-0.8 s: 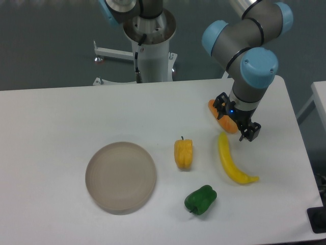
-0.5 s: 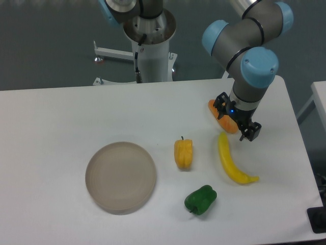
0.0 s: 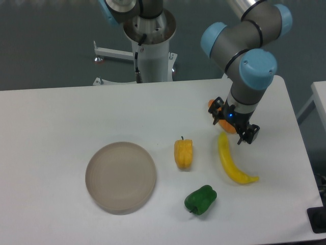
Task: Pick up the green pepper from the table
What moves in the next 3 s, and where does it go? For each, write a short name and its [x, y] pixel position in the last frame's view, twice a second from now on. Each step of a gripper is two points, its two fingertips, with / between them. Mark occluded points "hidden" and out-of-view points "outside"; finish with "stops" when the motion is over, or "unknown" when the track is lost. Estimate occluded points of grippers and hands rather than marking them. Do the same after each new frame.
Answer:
green pepper: [201, 200] [201, 200] [201, 200] [201, 200] [197, 200] [198, 181] [219, 137]
gripper: [240, 139]/[219, 120] [215, 171]/[189, 156] [214, 191]/[188, 176] [216, 200]/[191, 185] [210, 201]/[191, 189] [202, 186]/[196, 183] [222, 136]/[217, 133]

